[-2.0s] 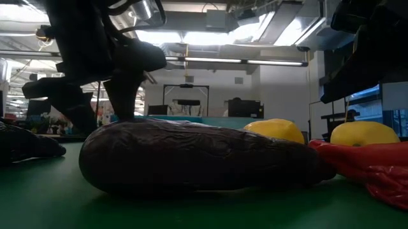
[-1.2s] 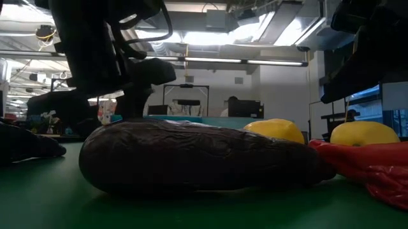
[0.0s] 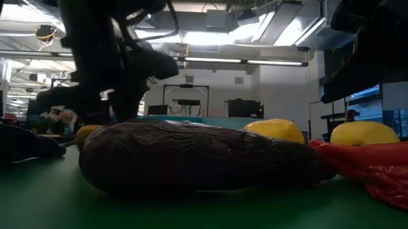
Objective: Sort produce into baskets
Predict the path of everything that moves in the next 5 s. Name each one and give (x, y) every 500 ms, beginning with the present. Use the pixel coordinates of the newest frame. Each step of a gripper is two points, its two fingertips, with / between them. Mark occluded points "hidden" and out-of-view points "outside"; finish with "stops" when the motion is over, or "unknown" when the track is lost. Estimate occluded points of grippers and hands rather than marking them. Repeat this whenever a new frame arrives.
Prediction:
small orange fruit: (90, 138) (154, 89) (180, 87) (207, 85) (215, 100) (212, 111) hidden hidden hidden hidden hidden
robot's left gripper: (115, 149)/(131, 145) (160, 100)/(173, 94) (204, 74)/(211, 67) (207, 85)/(213, 79) (215, 99)/(222, 95) (212, 110)/(219, 107) (211, 111)/(220, 107) (235, 84)/(242, 76) (212, 81)/(202, 74) (226, 104)/(209, 107) (223, 110)/(207, 113)

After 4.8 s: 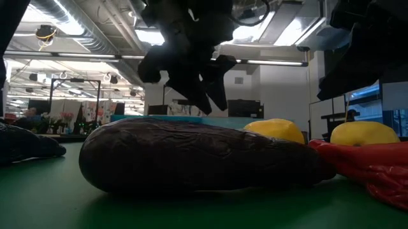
robot's left gripper: (224, 109)/(209, 112) (225, 105)/(202, 116) (227, 94)/(242, 90) (206, 116)/(234, 107) (196, 147)/(228, 140) (200, 144)/(225, 139) (210, 136)/(232, 130) (234, 107)/(252, 102) (212, 114)/(227, 114) stops

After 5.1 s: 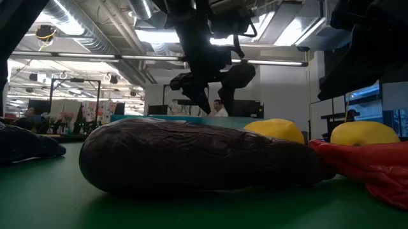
yellow lemon: hidden hidden hidden hidden hidden hidden hidden (158, 116) (196, 88) (226, 76) (229, 87)
robot's left gripper: (210, 113)/(230, 113) (220, 64)/(234, 57) (176, 46)/(156, 26) (154, 63)/(111, 43) (174, 65)/(130, 52) (169, 111)/(120, 107) (150, 154)/(106, 158) (147, 156)/(116, 160) (219, 88)/(220, 86) (232, 82)/(243, 71) (231, 95)/(245, 86)
robot's right gripper: (324, 75)/(324, 87) (325, 76)/(324, 88) (322, 73)/(323, 86) (319, 66)/(320, 83) (318, 66)/(319, 82) (317, 65)/(318, 82) (319, 74)/(321, 88) (322, 82)/(326, 96) (322, 82)/(325, 96) (321, 81)/(325, 96) (318, 78)/(322, 93)

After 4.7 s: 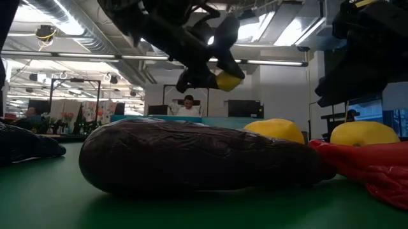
yellow lemon: (228, 80) (230, 92) (232, 104) hidden hidden hidden hidden hidden hidden (271, 136) (271, 136)
yellow lemon: (274, 135) (274, 135) (274, 135) (274, 135) (274, 135) (274, 135) (274, 135) (271, 135) (261, 134) hidden (232, 118)
robot's left gripper: (232, 87)/(244, 77) (234, 92)/(248, 84) (234, 110)/(249, 105) (233, 112)/(249, 107) (249, 101)/(267, 95) (267, 79)/(290, 61) (264, 95)/(300, 76) (264, 118)/(309, 105) (260, 141)/(304, 135) (232, 160)/(260, 163) (242, 127)/(264, 127)

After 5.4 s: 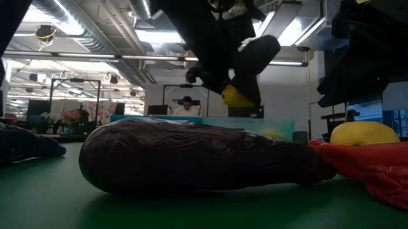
yellow lemon: (239, 96) (244, 105) (244, 113) (244, 119) hidden hidden hidden hidden hidden hidden hidden
round yellow fruit: (365, 139) (365, 139) (365, 139) (365, 139) (365, 139) (362, 139) (340, 139) (293, 139) (278, 139) stops
robot's left gripper: (241, 104)/(258, 104) (244, 109)/(258, 106) (245, 115)/(259, 113) (243, 116)/(261, 116) (261, 107)/(280, 106) (276, 95)/(297, 91) (270, 100)/(292, 96) (264, 105)/(284, 103) (259, 108)/(278, 108) (270, 119)/(285, 120) (274, 120)/(284, 121)
robot's right gripper: (322, 77)/(324, 94) (321, 77)/(324, 94) (321, 77)/(324, 94) (321, 77)/(323, 94) (330, 83)/(329, 99) (392, 61)/(372, 93) (401, 134)/(376, 148) (304, 132)/(305, 138) (287, 134)/(290, 138) (292, 136)/(292, 137) (291, 135)/(292, 136)

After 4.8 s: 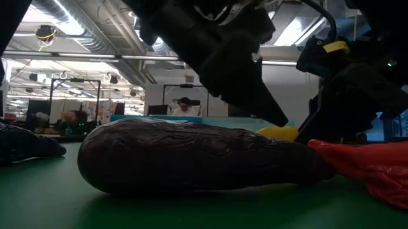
round yellow fruit: (278, 139) (278, 139) (278, 138) (271, 135) (259, 107) (253, 91) (244, 111) (246, 132) hidden hidden hidden
robot's left gripper: (276, 121)/(284, 123) (277, 133)/(286, 133) (275, 146)/(283, 148) (269, 146)/(276, 148) (254, 104)/(263, 102) (250, 94)/(261, 94) (240, 112)/(251, 112) (239, 112)/(252, 114) (237, 101)/(246, 102) (168, 72)/(168, 66) (74, 56)/(86, 40)
robot's right gripper: (292, 135)/(292, 136) (291, 135)/(292, 136) (291, 135)/(291, 136) (293, 137)/(293, 138) (304, 148)/(304, 146) stops

